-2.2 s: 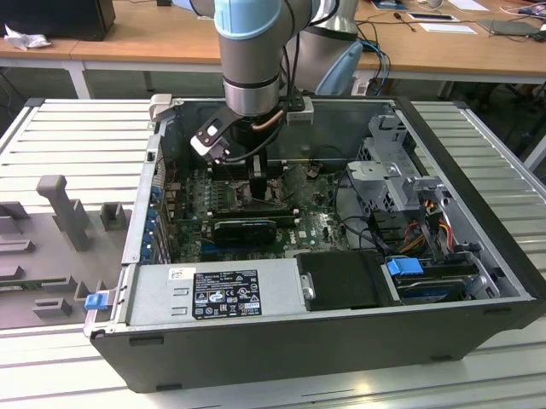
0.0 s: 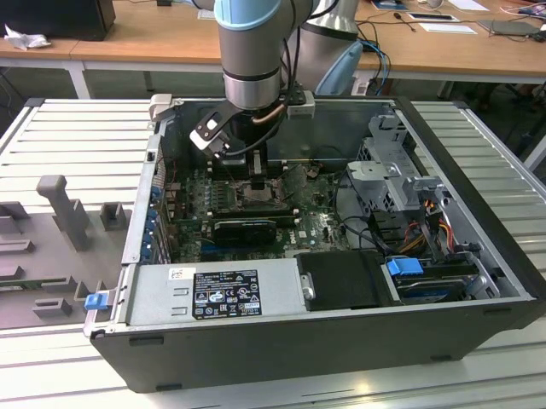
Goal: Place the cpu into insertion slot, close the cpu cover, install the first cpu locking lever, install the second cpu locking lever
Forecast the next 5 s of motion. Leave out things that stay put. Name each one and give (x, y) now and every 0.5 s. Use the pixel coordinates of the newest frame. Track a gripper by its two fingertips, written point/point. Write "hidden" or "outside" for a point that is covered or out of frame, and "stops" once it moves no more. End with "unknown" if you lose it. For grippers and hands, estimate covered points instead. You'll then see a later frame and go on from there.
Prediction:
gripper: (258, 189)/(258, 189) (262, 189)/(262, 189) (263, 183)/(263, 183) (263, 177)/(263, 177) (269, 176)/(269, 176) (272, 175)/(272, 175) (274, 172)/(274, 172) (278, 172)/(278, 172) (284, 172)/(284, 172) (288, 172)/(288, 172) (296, 172)/(296, 172)

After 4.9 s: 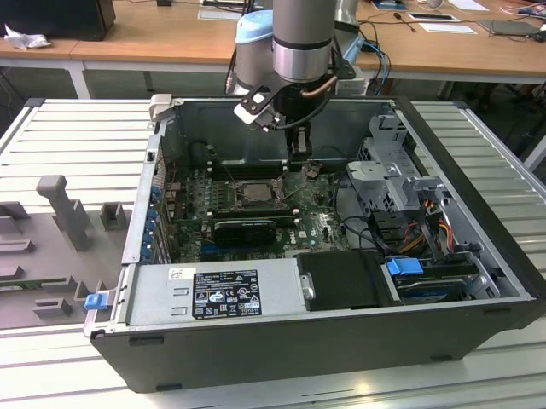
metal CPU cover: (293, 181) (293, 181) (293, 181) (292, 181) (291, 181) (291, 180) (290, 180) (287, 179) (284, 177) stops
gripper: (295, 172)/(295, 172) (301, 172)/(301, 172) (308, 172)/(308, 171) (311, 172)/(311, 172) (315, 172)/(315, 172) (317, 175)/(317, 175) (309, 177)/(309, 177) (305, 177)/(305, 177) (300, 177)/(300, 177) (297, 177)/(297, 177) (295, 177)/(295, 177)

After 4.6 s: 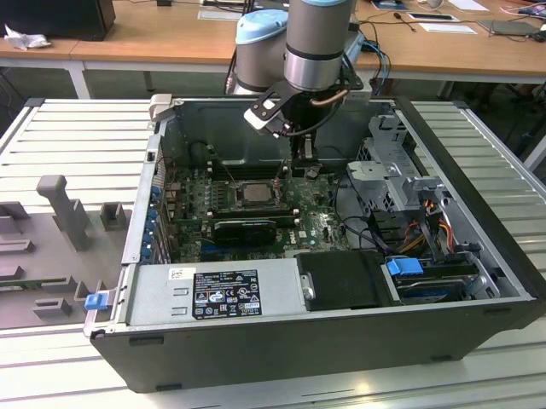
metal CPU cover: (282, 177) (280, 177) (279, 178) (278, 178) (267, 186) (258, 193) stops
gripper: (297, 177)/(297, 177) (295, 177)/(295, 177) (292, 177)/(292, 177) (291, 178)/(291, 177) (285, 179)/(285, 178) (277, 180)/(277, 180) (275, 183)/(275, 183) (270, 184)/(270, 184) (265, 184)/(265, 184) (260, 185)/(260, 185) (257, 185)/(257, 185)

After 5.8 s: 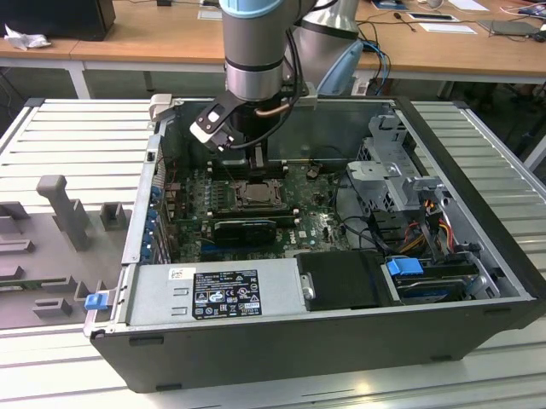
gripper: (256, 183)/(256, 183) (256, 180)/(256, 180) (256, 176)/(256, 176) (257, 170)/(257, 170) stops

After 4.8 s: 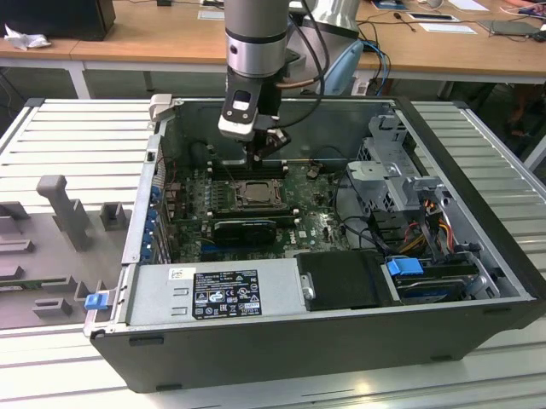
gripper: (254, 169)/(254, 169) (254, 169)/(254, 169) (253, 169)/(253, 169) (253, 169)/(253, 169) (253, 169)/(252, 169) (253, 170)/(253, 170) (253, 170)/(252, 170) (252, 170)/(252, 170) (251, 170)/(251, 170) (244, 170)/(244, 170) (239, 171)/(238, 171)

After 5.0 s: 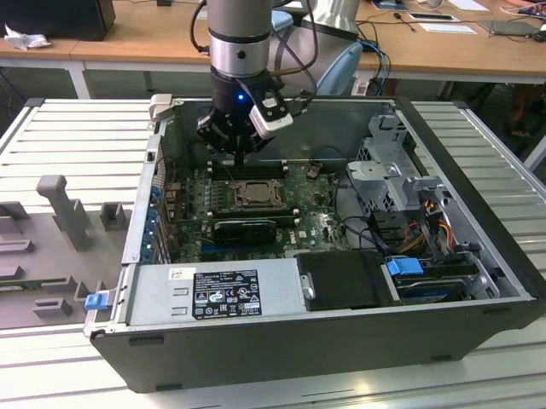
gripper: (239, 171)/(238, 171) (235, 172)/(235, 172) (226, 173)/(226, 173) (218, 172)/(218, 172) (216, 170)/(216, 170) (215, 169)/(214, 169) (213, 168)/(212, 168) (213, 166)/(212, 166) (214, 165)/(213, 165) (218, 165)/(218, 165) (221, 164)/(221, 164)

